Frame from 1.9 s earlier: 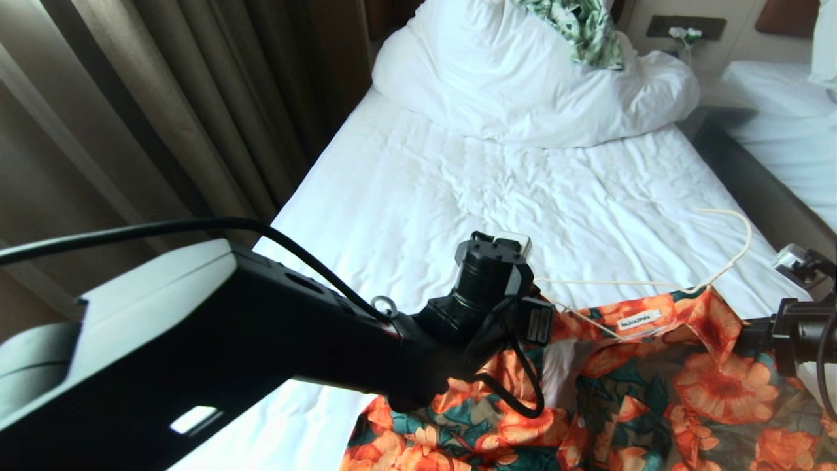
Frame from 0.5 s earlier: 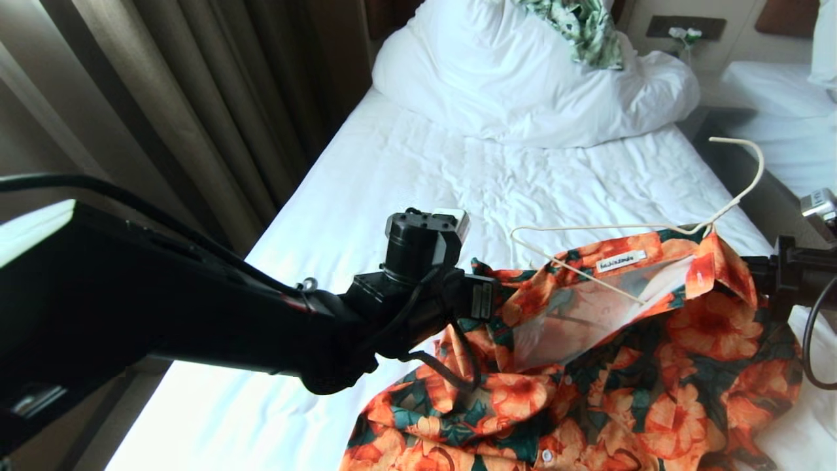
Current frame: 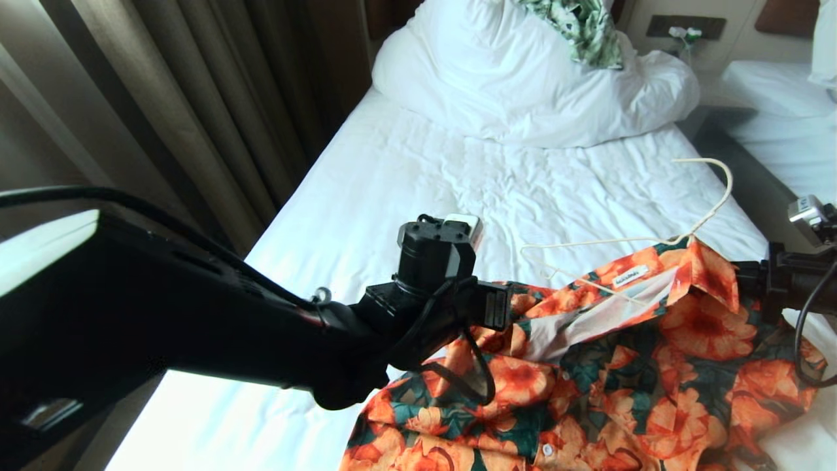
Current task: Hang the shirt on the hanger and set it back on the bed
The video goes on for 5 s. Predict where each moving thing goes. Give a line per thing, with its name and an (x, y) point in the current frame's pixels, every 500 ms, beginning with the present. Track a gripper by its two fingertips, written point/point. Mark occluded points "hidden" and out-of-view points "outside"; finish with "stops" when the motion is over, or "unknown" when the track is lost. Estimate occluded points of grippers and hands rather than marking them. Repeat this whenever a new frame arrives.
orange floral shirt: (608, 379) (608, 379) (608, 379) (608, 379) (610, 376) (612, 369) (612, 366) (611, 377) (598, 376) (589, 371) (593, 369)
cream wire hanger: (650, 262) (650, 263) (651, 262) (653, 262) (660, 254) (670, 243) (675, 235) (680, 260) (676, 278) (667, 285) (664, 279)
robot's left gripper: (478, 281)/(514, 290) (502, 331)/(562, 356) (495, 340)/(553, 366) (508, 339)/(553, 359) (530, 339)/(531, 340) (522, 301)/(523, 302) (498, 324)/(499, 325) (491, 336)/(492, 336) (476, 300)/(477, 300) (484, 259)/(486, 259) (529, 257)/(531, 257)
robot's right gripper: (671, 270)/(672, 268) (670, 272)/(670, 270) (672, 270)/(673, 268) (674, 270)/(674, 268) (679, 269)/(679, 267) (693, 250)/(693, 248) (701, 246)/(700, 244) (705, 281)/(704, 278) (704, 298)/(703, 295) (690, 305)/(689, 302) (690, 299)/(688, 296)

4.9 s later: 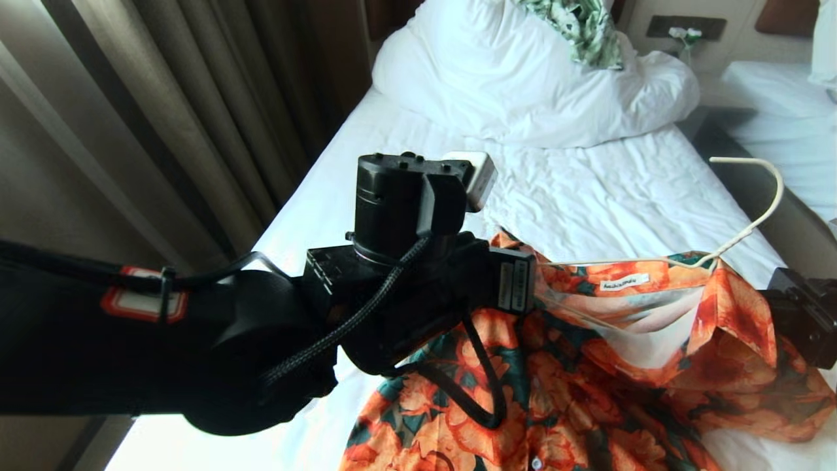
orange floral shirt: (591, 369) (603, 371) (608, 373) (599, 365) (595, 356) (595, 346) (594, 337) (592, 324) (572, 317) (538, 313) (492, 308)
cream wire hanger: (662, 280) (679, 273) (648, 274) (618, 277) (617, 265) (628, 250) (633, 238) (632, 216) (597, 196) (538, 178) (477, 171)
robot's left gripper: (521, 255)/(522, 255) (590, 294)/(592, 295) (684, 329)/(686, 330) (716, 371)/(718, 373) (725, 406)/(727, 407) (723, 403)/(726, 405) (695, 386)/(748, 421) (618, 398)/(708, 470) (571, 320)/(573, 321) (525, 200)/(527, 200) (441, 122)/(443, 123)
robot's right gripper: (689, 299)/(687, 297) (699, 292)/(697, 289) (662, 286)/(660, 283) (631, 286)/(629, 283) (636, 281)/(634, 278) (653, 267)/(650, 264) (658, 259)/(655, 256) (660, 237)/(658, 234) (618, 208)/(615, 206) (546, 196)/(545, 194) (480, 170)/(480, 168)

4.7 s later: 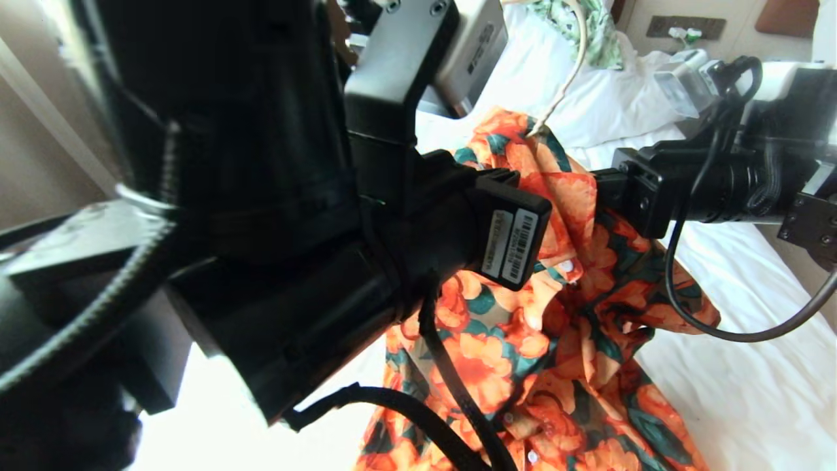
orange floral shirt: (526, 311) (475, 306) (425, 302) (390, 298) (387, 293) (387, 290) (389, 289) (395, 287) (406, 288) (425, 288) (445, 283)
cream wire hanger: (518, 173) (457, 171) (396, 169) (356, 167) (356, 158) (356, 151) (359, 148) (369, 144) (385, 146) (395, 148) (396, 143)
robot's left gripper: (508, 172)/(510, 173) (393, 108)/(395, 108) (296, 59)/(298, 60) (294, 54)/(322, 62) (280, 46)/(371, 68) (322, 49)/(435, 75) (362, 53)/(452, 75) (409, 56)/(417, 58) (415, 58)/(423, 60) (415, 55)/(423, 57) (404, 41)/(413, 43)
robot's right gripper: (520, 182)/(520, 181) (454, 164)/(455, 162) (381, 166)/(383, 164) (360, 170)/(363, 168) (363, 156)/(365, 155) (363, 154)/(365, 152) (361, 150)/(364, 149) (366, 150)/(369, 148) (373, 155)/(375, 152) (376, 173)/(388, 148) (447, 188)/(457, 152)

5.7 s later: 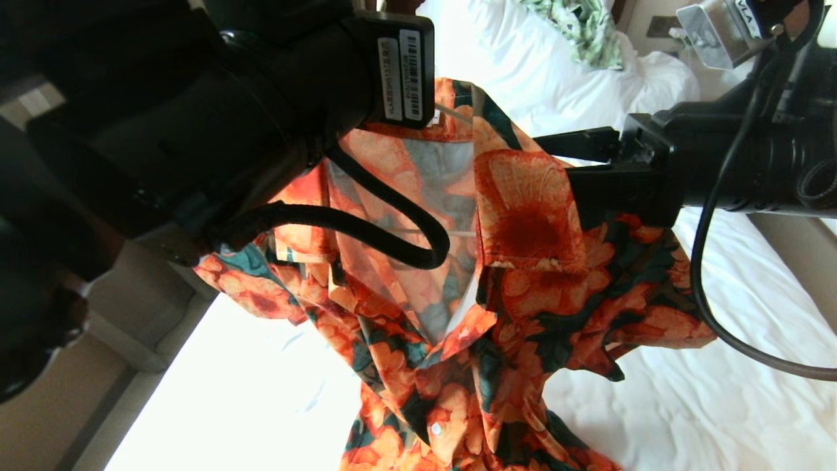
orange floral shirt: (454, 275) (483, 283) (512, 291) (540, 299) (562, 317) (577, 330) (581, 335) (584, 341) stops
cream wire hanger: (404, 137) (442, 144) (479, 150) (516, 157) (543, 184) (565, 205) (565, 214) (560, 220) (564, 223) (571, 225) (578, 227)
robot's left gripper: (402, 22)/(410, 23) (432, 6)/(441, 6) (497, 13)/(506, 14) (525, 33)/(534, 34) (561, 71)/(570, 73) (579, 91)/(587, 92) (563, 106)/(570, 108) (555, 115)/(562, 117) (558, 117)/(565, 119) (562, 119)/(569, 120) (565, 119)/(572, 121)
robot's right gripper: (512, 177)/(516, 143) (552, 144)/(546, 115) (583, 183)/(572, 139) (603, 233)/(580, 183) (640, 250)/(606, 207) (655, 267)/(627, 225) (689, 274)/(656, 228) (716, 276)/(663, 230) (724, 269)/(658, 230) (743, 254)/(656, 224) (766, 234)/(649, 219)

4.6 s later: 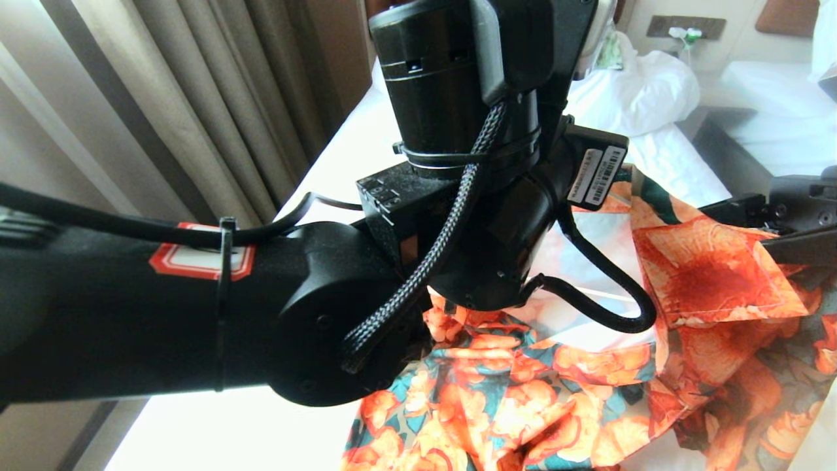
orange floral shirt: (588, 343) (591, 344) (593, 349) (594, 352) (594, 348) (568, 331) (547, 322) (528, 315) (512, 308) (500, 301) (480, 283)
cream wire hanger: (573, 225) (579, 227) (588, 235) (594, 238) (594, 229) (554, 206) (517, 188) (494, 178) (486, 171) (477, 160) (459, 134)
robot's left gripper: (563, 118)/(570, 120) (566, 120)/(573, 122) (565, 123)/(572, 125) (581, 125)/(589, 127) (573, 117)/(580, 118) (536, 103)/(543, 105) (504, 89)/(511, 91) (478, 87)/(484, 89) (470, 82)/(476, 83) (466, 67)/(472, 68) (442, 31)/(449, 33)
robot's right gripper: (745, 253)/(655, 224) (776, 228)/(650, 217) (774, 206)/(648, 206) (784, 145)/(651, 169) (758, 140)/(670, 159) (740, 150)/(693, 158) (733, 186)/(696, 176) (727, 190)/(713, 186) (735, 182)/(735, 182) stops

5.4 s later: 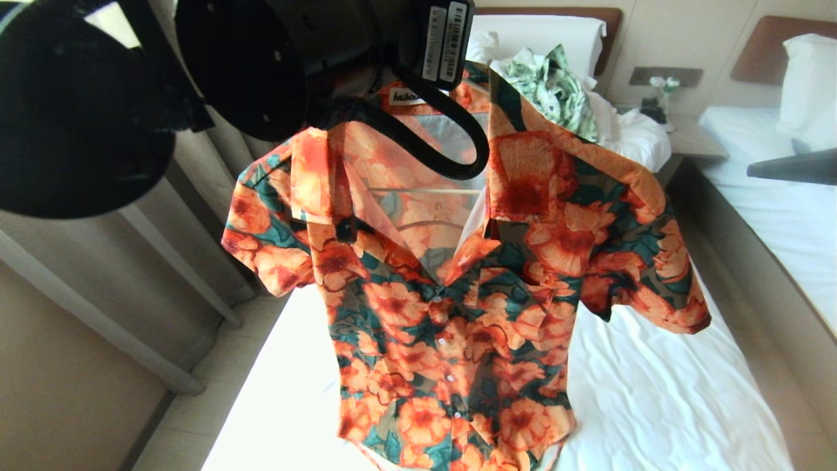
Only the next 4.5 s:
orange floral shirt: (456, 267) (448, 252) (455, 262) (454, 257) (452, 252) (451, 249) (451, 249) (455, 249) (461, 248) (455, 244)
cream wire hanger: (442, 113) (436, 95) (443, 105) (440, 98) (437, 91) (435, 86) (435, 86) (438, 88) stops
robot's left gripper: (430, 12)/(437, 14) outside (442, 15)/(449, 17) outside/(439, 1) outside outside stops
robot's right gripper: (738, 171)/(737, 171) (738, 181)/(738, 181) (738, 206)/(737, 205) (720, 218)/(720, 217) (711, 226)/(704, 214) (662, 233)/(661, 208) (630, 240)/(631, 225) (650, 235)/(650, 234) (673, 236)/(673, 236) (675, 240)/(677, 230)

